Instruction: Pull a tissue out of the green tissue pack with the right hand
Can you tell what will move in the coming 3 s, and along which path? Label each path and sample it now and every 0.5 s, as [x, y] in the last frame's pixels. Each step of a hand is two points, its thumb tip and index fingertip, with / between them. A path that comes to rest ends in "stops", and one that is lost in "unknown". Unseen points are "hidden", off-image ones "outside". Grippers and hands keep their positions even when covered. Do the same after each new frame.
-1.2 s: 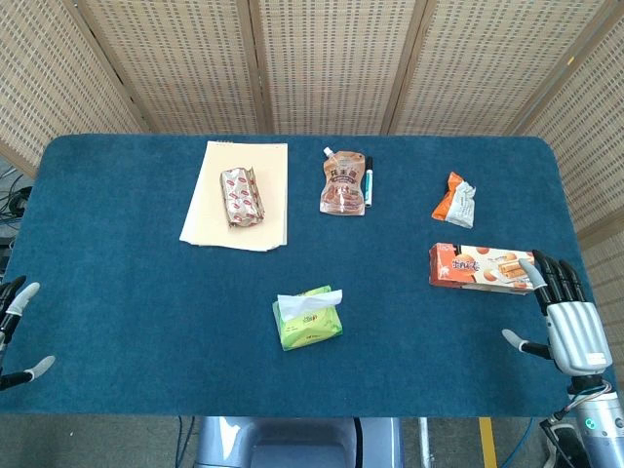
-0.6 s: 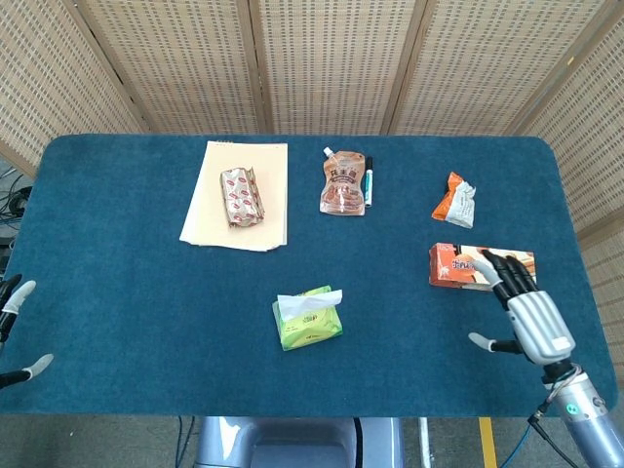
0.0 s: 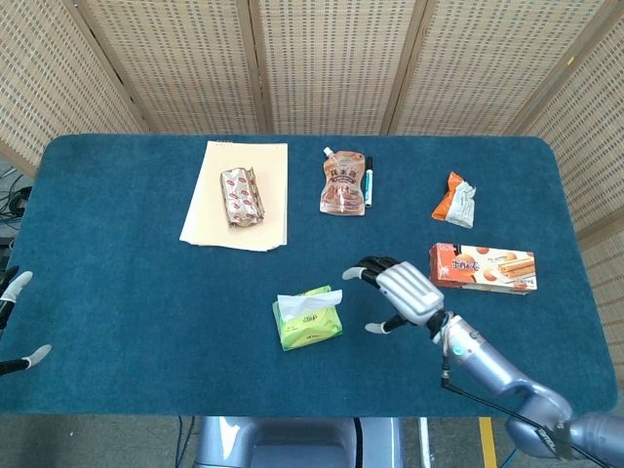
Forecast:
white tissue: [308, 303] [307, 303] [304, 295] [333, 249] [361, 217] [361, 226] [366, 216]
right robot hand: [367, 327]/[344, 276] [319, 316]/[307, 287] [312, 292]/[307, 276] [344, 239]/[342, 225] [370, 207]/[372, 194] [373, 215]/[378, 204] [387, 205]/[394, 193]

